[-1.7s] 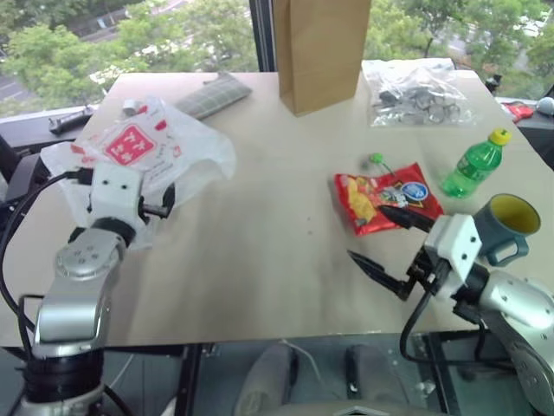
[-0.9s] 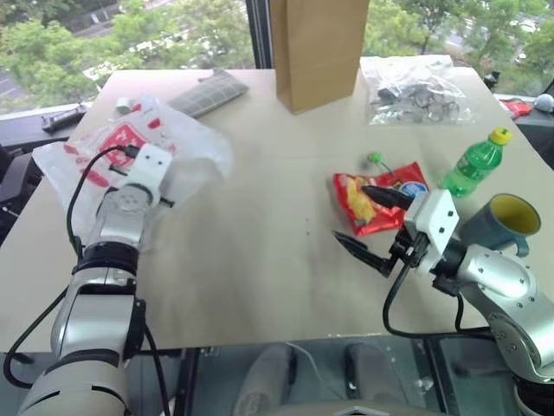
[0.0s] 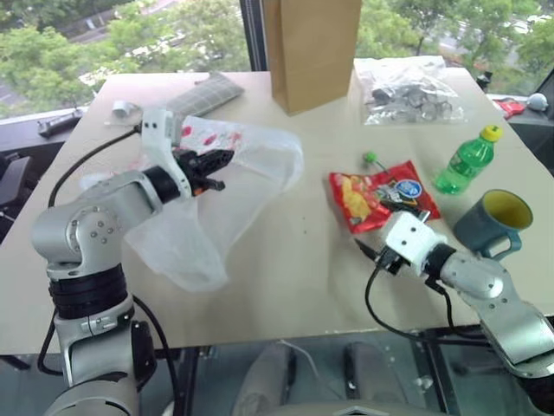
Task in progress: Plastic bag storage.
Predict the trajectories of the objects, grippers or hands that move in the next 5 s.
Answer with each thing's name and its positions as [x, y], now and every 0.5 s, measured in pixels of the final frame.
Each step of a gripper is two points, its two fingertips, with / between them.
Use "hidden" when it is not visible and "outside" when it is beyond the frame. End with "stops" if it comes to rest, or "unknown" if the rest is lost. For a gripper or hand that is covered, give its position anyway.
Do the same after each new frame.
white plastic bag with red print: [203, 192] [201, 194] [197, 194] [195, 194] [194, 194] [195, 194] [196, 187] [196, 181] [195, 183] [193, 184] [190, 183]
red snack packet: [383, 198] [383, 198] [383, 198] [383, 198] [383, 198] [383, 198] [385, 198] [385, 196] [369, 189] [298, 174] [276, 171]
left gripper: [232, 151]/[235, 154] [220, 162]/[238, 174] [206, 185]/[243, 206] [202, 192]/[244, 214] [205, 195]/[242, 217] [205, 192]/[235, 212] [198, 160]/[212, 170] [197, 134]/[200, 138] [201, 131]/[204, 134] [202, 134]/[205, 137] [201, 128]/[204, 132]
right gripper: [354, 238]/[380, 202] [368, 238]/[388, 199] [381, 234]/[396, 194] [369, 237]/[388, 197] [355, 243]/[379, 202] [345, 246]/[373, 205] [361, 240]/[387, 202] [378, 229]/[395, 199] [380, 200]/[381, 194] [329, 188]/[332, 182] [295, 191]/[296, 186]

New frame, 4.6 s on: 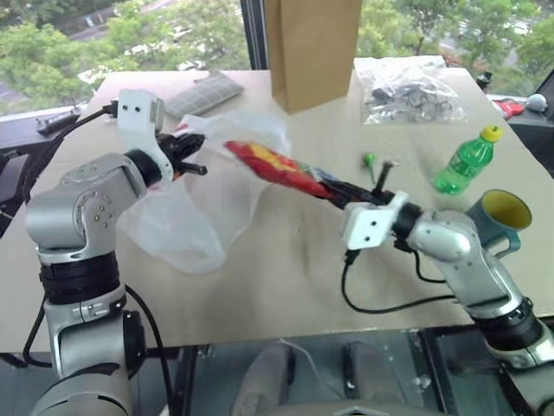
white plastic bag with red print: [193, 185] [189, 182] [189, 185] [184, 184] [180, 184] [195, 169] [214, 166] [206, 166] [209, 175] [206, 177] [203, 176]
red snack packet: [284, 171] [274, 172] [276, 182] [262, 189] [240, 190] [243, 163] [244, 166] [247, 191] stops
green lollipop: [370, 166] hidden [370, 164] [365, 162] [361, 161] [359, 160] [361, 161] hidden hidden [358, 161] [354, 164]
blue mug with yellow interior: [493, 224] [491, 222] [493, 222] [487, 219] [483, 217] [482, 216] [484, 217] [485, 215] [485, 215] [481, 214] [480, 213]
green bottle with yellow cap: [467, 162] [465, 160] [465, 160] [460, 157] [457, 156] [455, 154] [457, 155] [459, 153] [458, 153] [454, 151] [453, 151]
left gripper: [203, 134]/[205, 138] [201, 127]/[203, 130] [207, 132]/[209, 135] [225, 133]/[227, 137] [244, 136]/[247, 140] [257, 142]/[259, 147] [274, 124]/[277, 128] [219, 96]/[223, 101] [242, 125]/[246, 129] [241, 133]/[244, 137] [228, 142]/[231, 146]
right gripper: [319, 185]/[322, 179] [289, 192]/[290, 188] [284, 188]/[285, 184] [271, 190]/[271, 185] [248, 190]/[248, 185] [251, 158]/[253, 153] [254, 171]/[255, 166] [280, 181]/[306, 153] [320, 174]/[353, 149] [350, 172]/[368, 160] [357, 172]/[360, 169]

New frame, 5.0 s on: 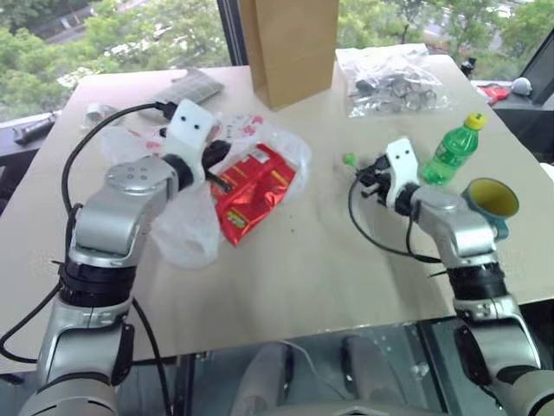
white plastic bag with red print: [203, 176] [198, 172] [203, 175] [209, 175] [216, 174] [215, 175] [211, 173] [204, 172] [193, 173] [195, 175] [203, 176]
green lollipop: [354, 164] [266, 173] [216, 179] hidden hidden hidden hidden hidden hidden hidden hidden
blue mug with yellow interior: [480, 213] [480, 213] [484, 215] [485, 216] [485, 217] [488, 218] [377, 193] [283, 168] [226, 152] [218, 157] [222, 158]
green bottle with yellow cap: [453, 151] [453, 151] [457, 153] [457, 153] [458, 156] [461, 158] [462, 159] [459, 158] [451, 153] [454, 153] [456, 155]
left gripper: [228, 142]/[231, 146] [223, 111]/[227, 114] [225, 120]/[228, 124] [251, 136]/[254, 140] [262, 139]/[266, 142] [249, 133]/[253, 137] [241, 123]/[244, 126] [235, 111]/[237, 115] [232, 110]/[234, 113] [229, 117]/[231, 120] [233, 119]/[235, 122]
right gripper: [357, 172]/[360, 169] [273, 179]/[275, 175] [247, 185]/[263, 157] [394, 185]/[442, 164] [487, 246]/[544, 238] [479, 247]/[514, 240] [385, 220]/[402, 212] [298, 190]/[304, 182] [236, 167]/[242, 159] [234, 151]/[257, 121] [415, 97]/[467, 75]

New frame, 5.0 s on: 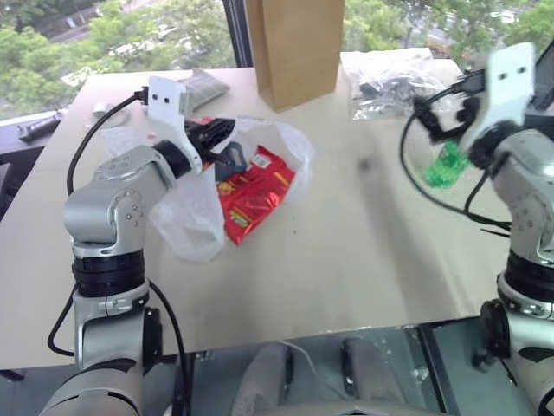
white plastic bag with red print: [203, 176] [203, 176] [203, 176] [196, 178] [199, 172] [186, 174] [190, 175] [187, 166] [197, 180] [202, 183] [205, 193]
red snack packet: [250, 192] [250, 192] [250, 192] [243, 192] [248, 192] [235, 198] [236, 198] [237, 192] [242, 190] [243, 192] [244, 199]
blue mug with yellow interior: [222, 158] [222, 158] [222, 158] [216, 159] [219, 155] [204, 160] hidden hidden hidden hidden hidden
green bottle with yellow cap: [456, 155] [456, 155] [454, 152] [390, 161] [264, 156] [238, 176] [238, 181] [258, 176] [300, 166] [314, 172] [316, 183]
left gripper: [233, 119]/[235, 122] [235, 120]/[238, 124] [238, 120]/[240, 124] [234, 119]/[236, 122] [232, 107]/[235, 111] [234, 107]/[236, 111] [238, 112]/[241, 115] [243, 88]/[246, 92] [232, 81]/[235, 84] [228, 87]/[236, 89] [215, 122]/[239, 121]
right gripper: [415, 97]/[467, 75] [442, 136]/[484, 128] [436, 147]/[474, 139] [364, 166]/[400, 158] [241, 162]/[260, 154] [212, 176]/[236, 163] [216, 170]/[241, 149] [214, 133]/[243, 113] [225, 107]/[269, 94] [227, 110]/[272, 98] [256, 135]/[297, 125]

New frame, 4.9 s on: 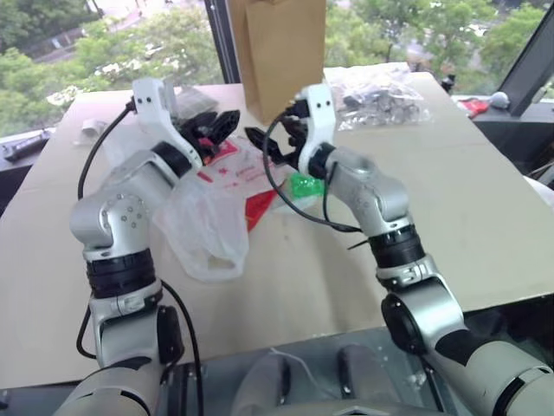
white plastic bag with red print: [204, 192] [209, 198] [214, 201] [221, 203] [228, 198] [229, 189] [232, 187] [234, 196] [234, 203] [233, 203] [233, 195]
red snack packet: [243, 198] [245, 200] [246, 202] [250, 200] [255, 195] [258, 190] [261, 188] [262, 192] [262, 194] [262, 194] [262, 188]
green bottle with yellow cap: [317, 182] [315, 188] [322, 191] [331, 193] [338, 190] [341, 188] [345, 189] [344, 194] [344, 196] [344, 196] [345, 188]
left gripper: [216, 112]/[240, 110] [210, 164]/[235, 165] [195, 206]/[240, 205] [196, 240]/[240, 239] [203, 256]/[244, 256] [212, 238]/[255, 238] [217, 228]/[263, 227] [212, 240]/[257, 239] [211, 247]/[251, 248] [207, 252]/[246, 254] [205, 252]/[245, 254]
right gripper: [244, 127]/[285, 116] [304, 165]/[345, 160] [347, 203]/[386, 197] [380, 236]/[420, 234] [399, 261]/[442, 258] [397, 253]/[439, 249] [396, 248]/[436, 244] [396, 253]/[438, 248] [399, 256]/[441, 251] stops

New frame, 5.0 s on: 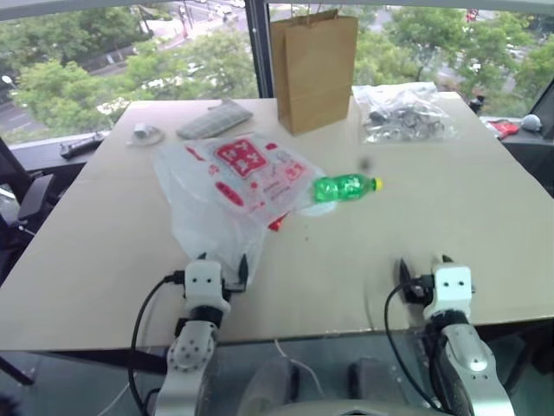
white plastic bag with red print: [233, 195] [232, 185] [231, 176] [228, 172] [224, 172] [220, 179] [219, 189] [215, 191] [214, 191] [209, 192] [207, 191]
red snack packet: [262, 188] [263, 185] [264, 181] [263, 181] [260, 181] [258, 183] [257, 183] [255, 184] [253, 184] [245, 187] [239, 190]
green bottle with yellow cap: [345, 188] [347, 185] [349, 181] [346, 181] [343, 180] [341, 180] [342, 180] [340, 180] [339, 180] [320, 185] [297, 189]
left gripper: [205, 252]/[245, 254] [214, 231]/[257, 233] [223, 211]/[269, 211] [227, 197]/[271, 197] [227, 188]/[268, 187] [230, 193]/[264, 201] [219, 200]/[253, 222] [214, 204]/[245, 227] [207, 203]/[230, 209] [209, 210]/[229, 216] [210, 222]/[235, 237]
right gripper: [402, 257]/[444, 254] [400, 246]/[442, 240] [398, 234]/[440, 227] [403, 231]/[447, 224] [409, 231]/[455, 224] [398, 225]/[445, 215] [379, 222]/[420, 206] [360, 192]/[392, 164] [357, 192]/[370, 158] [341, 201]/[349, 172] [322, 209]/[329, 188]

